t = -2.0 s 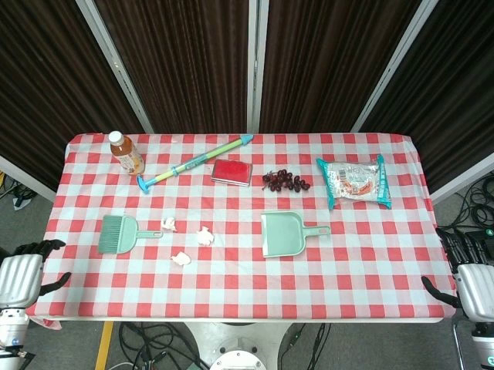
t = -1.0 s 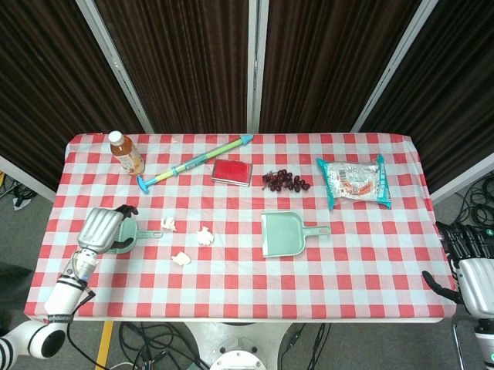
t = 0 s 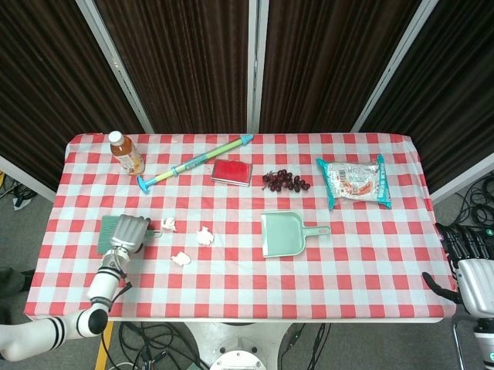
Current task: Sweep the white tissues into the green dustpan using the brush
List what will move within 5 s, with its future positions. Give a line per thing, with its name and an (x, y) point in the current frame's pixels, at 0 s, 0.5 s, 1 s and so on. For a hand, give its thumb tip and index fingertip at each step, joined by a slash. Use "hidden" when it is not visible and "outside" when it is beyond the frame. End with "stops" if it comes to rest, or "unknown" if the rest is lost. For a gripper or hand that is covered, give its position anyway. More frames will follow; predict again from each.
green hand brush: (125, 234) (125, 234) (126, 234) (127, 231) (122, 224) (126, 231) (126, 234) (127, 236) (127, 236) (127, 234) (143, 230)
green dustpan: (289, 234) (289, 234) (289, 234) (289, 234) (289, 234) (289, 234) (289, 234) (289, 234) (289, 234) (282, 233) (269, 233)
left robot hand: (143, 245)/(149, 224) (144, 244)/(151, 224) (146, 243)/(152, 224) (146, 239)/(151, 221) (140, 230)/(143, 217) (142, 237)/(145, 224) (142, 240)/(145, 227) (144, 241)/(147, 229) (144, 242)/(147, 230) (143, 239)/(146, 227) (154, 231)/(156, 219)
right robot hand: (423, 273)/(435, 224) (425, 273)/(438, 224) (425, 274)/(438, 224) (423, 270)/(432, 224) (397, 255)/(391, 225) (347, 245)/(340, 221) (330, 240)/(324, 224) (321, 238)/(314, 222) (316, 238)/(310, 224) (309, 237)/(302, 223) (296, 236)/(289, 222)

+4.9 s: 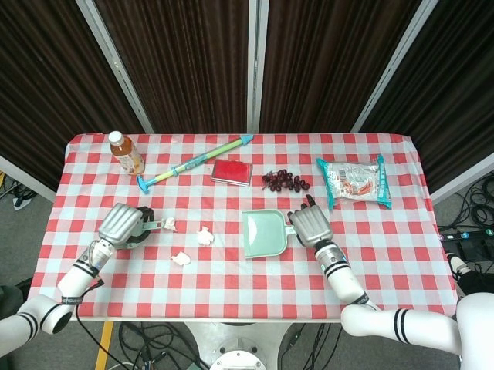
green hand brush: (137, 230) (163, 231) (189, 233) (211, 237) (205, 236) (183, 247) (194, 248) (216, 245) (211, 234) (190, 224) (174, 218)
green dustpan: (271, 233) (261, 235) (251, 234) (242, 236) (243, 238) (242, 242) (238, 242) (234, 243) (236, 240) stops
small crumpled white tissue: (168, 224) hidden hidden hidden hidden (185, 227) hidden (184, 227) hidden hidden (179, 226)
large crumpled white tissue: (205, 237) (205, 237) (207, 238) hidden (211, 243) (210, 243) (210, 243) hidden (234, 242) stops
oblong crumpled white tissue: (181, 259) (181, 259) (184, 260) (191, 263) (193, 264) (193, 264) (198, 263) hidden (228, 254) stops
left robot hand: (149, 231)/(151, 220) (174, 230)/(176, 218) (201, 231)/(203, 218) (222, 234)/(223, 221) (214, 231)/(214, 218) (192, 243)/(190, 230) (203, 243)/(202, 230) (227, 238)/(226, 226) (219, 227)/(217, 215) (197, 217)/(195, 205) (183, 210)/(179, 198)
right robot hand: (298, 236)/(291, 222) (288, 238)/(280, 223) (278, 237)/(271, 222) (269, 238)/(262, 222) (269, 238)/(262, 223) (268, 241)/(260, 227) (264, 241)/(256, 227) (260, 242)/(252, 227) (261, 241)/(254, 226) stops

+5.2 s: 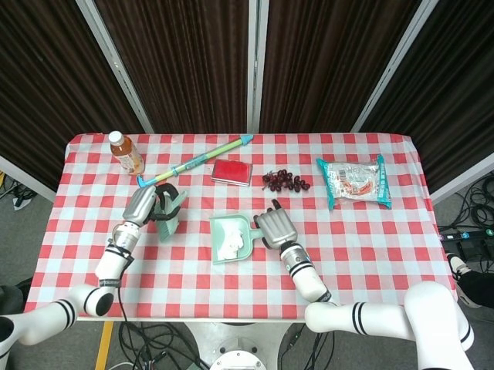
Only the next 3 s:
green hand brush: (169, 216) (194, 226) (224, 233) (230, 233) (207, 224) (176, 224) (166, 226)
small crumpled white tissue: (179, 226) hidden (230, 234) hidden (231, 235) stops
large crumpled white tissue: (235, 240) (233, 240) (236, 239) (243, 241) (244, 238) stops
oblong crumpled white tissue: (229, 252) (227, 251) (229, 250) (234, 249) (236, 248) stops
left robot hand: (179, 208)/(175, 196) (201, 217)/(198, 205) (231, 226)/(229, 214) (237, 224)/(235, 212) (214, 216)/(211, 203) (187, 220)/(184, 207) (178, 228)/(184, 214)
right robot hand: (263, 238)/(257, 224) (261, 238)/(254, 224) (259, 237)/(254, 222) (260, 237)/(255, 222) (268, 237)/(261, 219) (278, 241)/(264, 202) (323, 230)/(313, 186)

